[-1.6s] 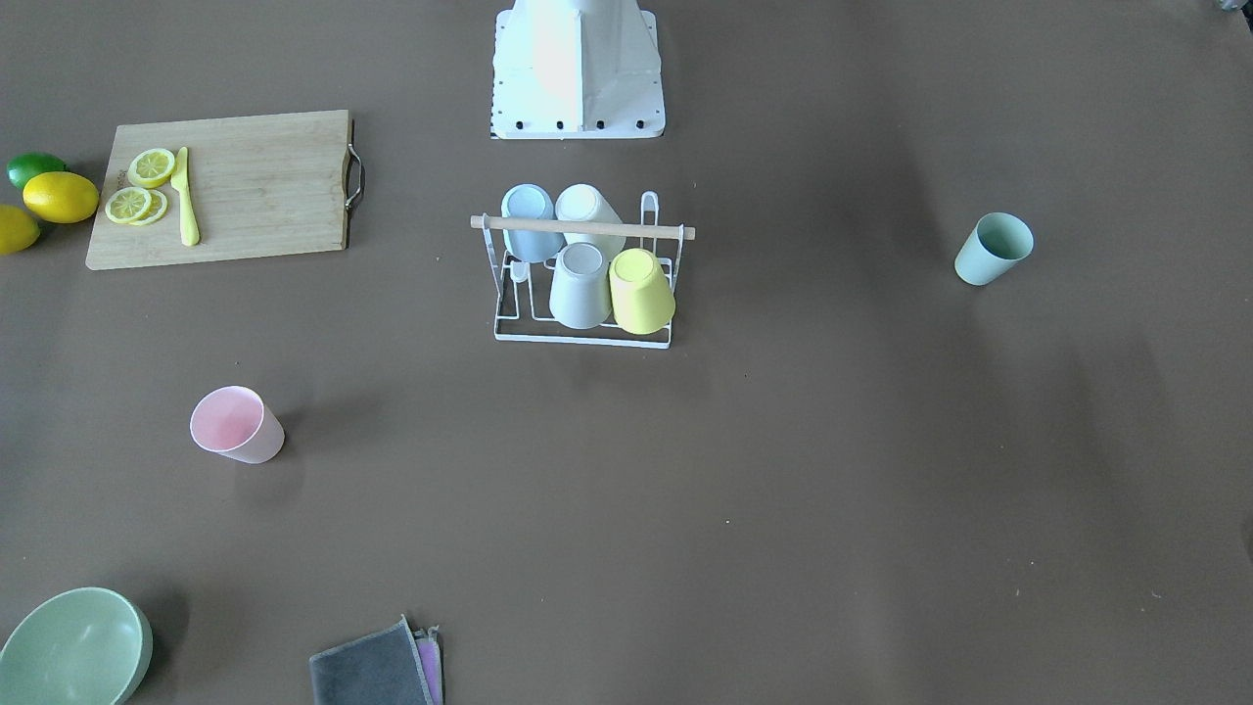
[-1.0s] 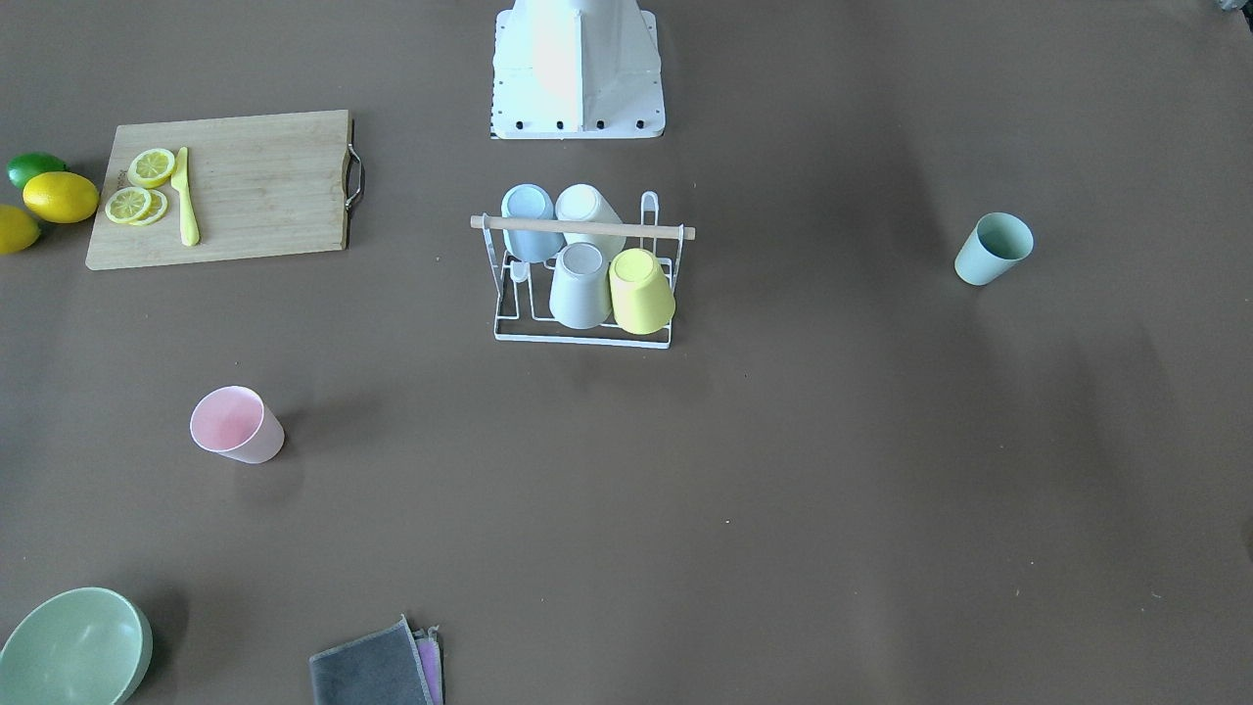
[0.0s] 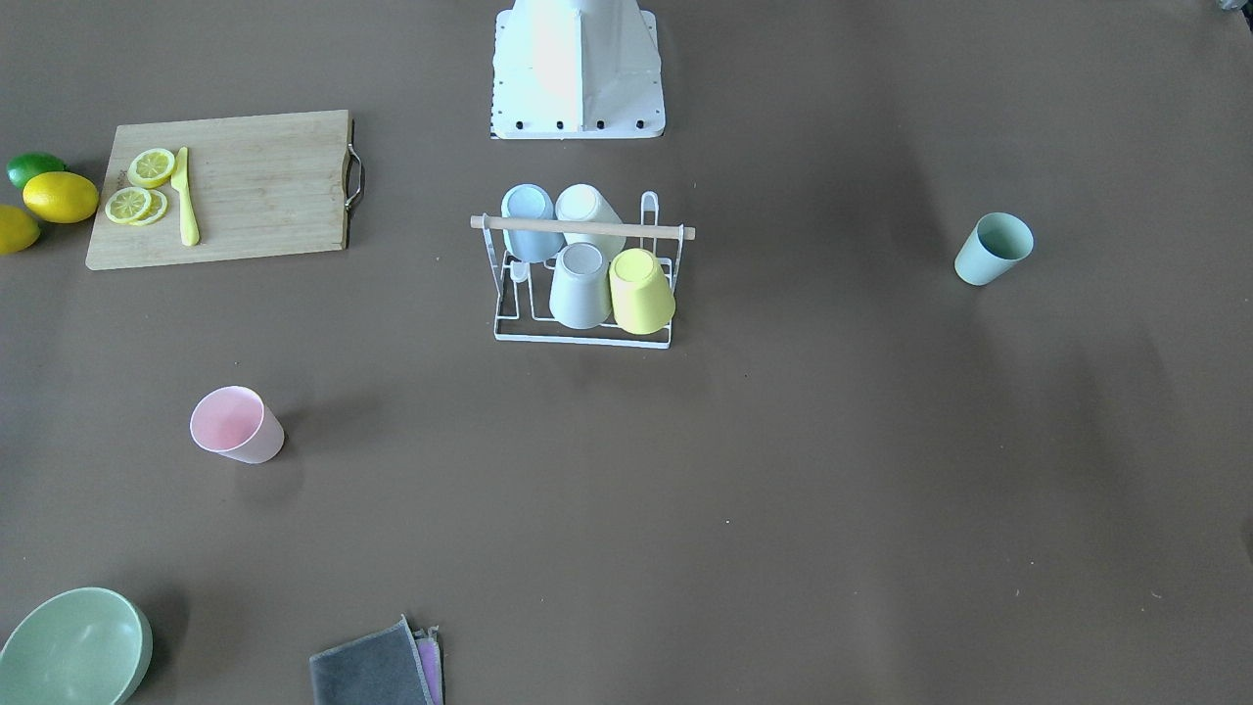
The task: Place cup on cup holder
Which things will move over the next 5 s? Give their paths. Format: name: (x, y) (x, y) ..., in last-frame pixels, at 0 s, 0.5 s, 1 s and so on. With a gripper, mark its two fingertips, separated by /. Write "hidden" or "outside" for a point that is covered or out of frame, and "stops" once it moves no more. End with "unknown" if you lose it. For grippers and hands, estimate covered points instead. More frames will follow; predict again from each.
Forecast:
robot's right gripper: outside outside outside outside outside outside outside outside (76, 342)/outside (141, 394)/(40, 408) (207, 447)/(108, 458)

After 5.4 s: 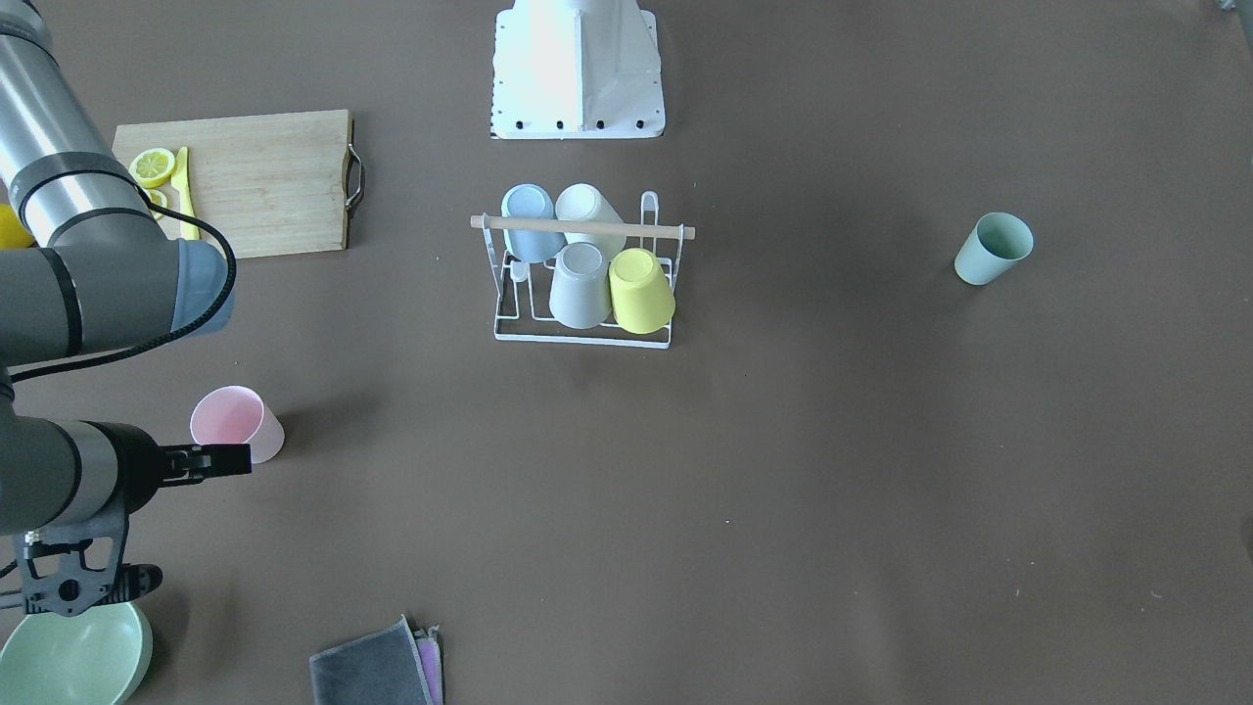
robot's left gripper: outside outside/(1166, 390) (1135, 383)/(1055, 373) (1095, 354)/(1017, 347) (1049, 341)/(976, 331) (1036, 310)/(963, 302) (1022, 288)/(952, 272) (1033, 268)/(968, 244) (1044, 261)/(981, 232) (1046, 260)/(985, 228) (1040, 254)/(981, 222)
robot's right gripper: (252, 461)/(160, 474) (277, 466)/(192, 486) (270, 483)/(187, 506) (274, 485)/(191, 506) (294, 476)/(215, 499) (304, 465)/(227, 488) (302, 459)/(226, 483) (295, 443)/(219, 466) (284, 431)/(209, 456) (288, 429)/(215, 454) (278, 431)/(225, 450)

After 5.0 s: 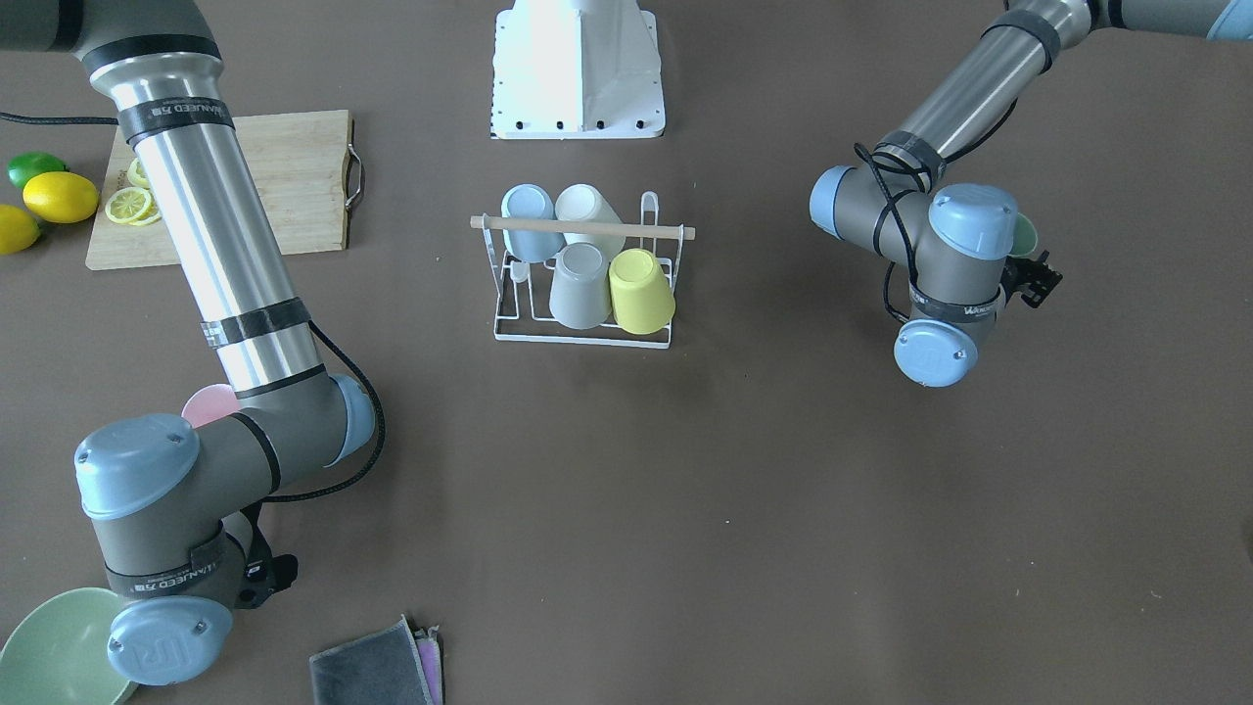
pink cup: (229, 423) (214, 447) (233, 466) (283, 477) (358, 462) (434, 446) (414, 371) (427, 341) (453, 327) (493, 315) (546, 282)
robot's right gripper: (278, 431)/(226, 449) (262, 443)/(204, 463) (301, 483)/(235, 515) (352, 489)/(278, 532) (416, 500)/(346, 551) (497, 454)/(436, 511) (484, 351)/(432, 420) (458, 310)/(408, 385) (499, 294)/(453, 368) (522, 288)/(492, 354) (578, 250)/(558, 315)

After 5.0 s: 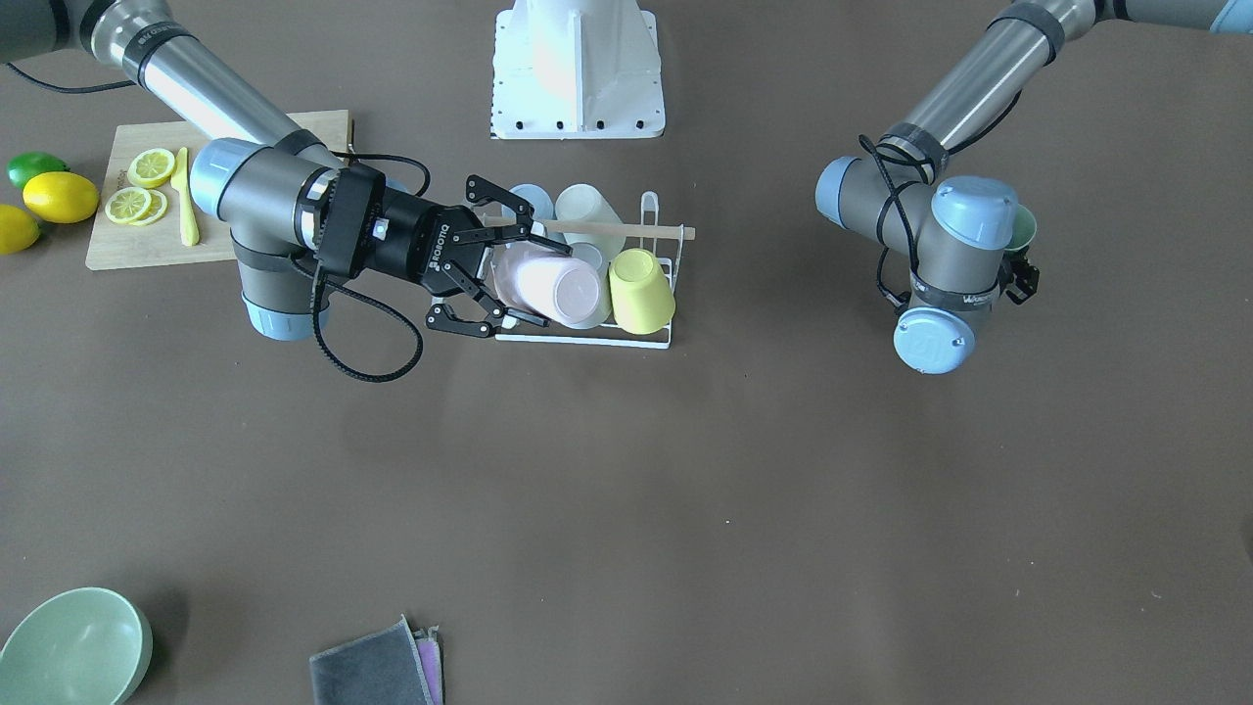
pink cup: (546, 284) (542, 266) (538, 259) (533, 261) (529, 262) (533, 260) (532, 256) (528, 251) (524, 252) (520, 262) (517, 272)
mint green cup: (997, 241) hidden hidden hidden (1001, 360) (875, 236) (788, 175) (724, 151) (680, 139) (671, 150) (662, 160)
robot's left gripper: (1020, 248)/(986, 219) (1055, 303)/(1015, 272) (1098, 373)/(1047, 337) (1066, 413)/(1006, 373) (981, 346)/(922, 307) (889, 253)/(836, 221) (778, 177)/(738, 143) (715, 152)/(685, 115) (684, 177)/(657, 137) (664, 193)/(639, 152) (660, 193)/(635, 152)
robot's right gripper: (574, 252)/(553, 318) (578, 234)/(564, 296) (569, 228)/(557, 289) (561, 228)/(549, 289) (560, 231)/(546, 291) (566, 232)/(552, 290) (559, 222)/(547, 280) (555, 218)/(544, 276) (548, 216)/(538, 274) (543, 211)/(530, 278) (526, 201)/(509, 286)

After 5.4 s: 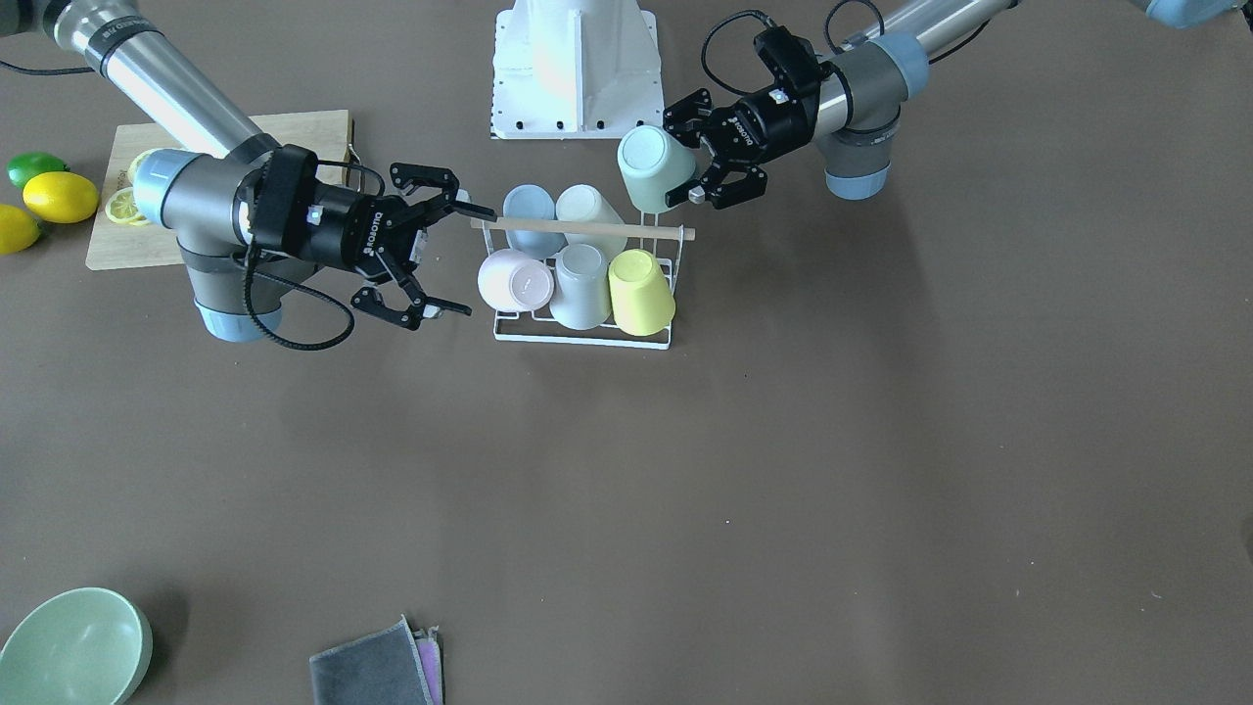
mint green cup: (656, 168) (657, 177) (655, 190) (651, 208) (648, 219) stops
robot's left gripper: (665, 202)/(639, 160) (669, 209)/(639, 164) (667, 211)/(637, 165) (671, 213)/(635, 158) (711, 230)/(664, 176) (872, 326)/(793, 283) (1107, 400)/(1003, 368) outside/(1205, 336) outside outside outside
robot's right gripper: (489, 233)/(461, 323) (440, 367)/(374, 455) (412, 430)/(330, 495) (335, 407)/(244, 444) (234, 411)/(136, 432) (37, 395)/outside outside outside stops

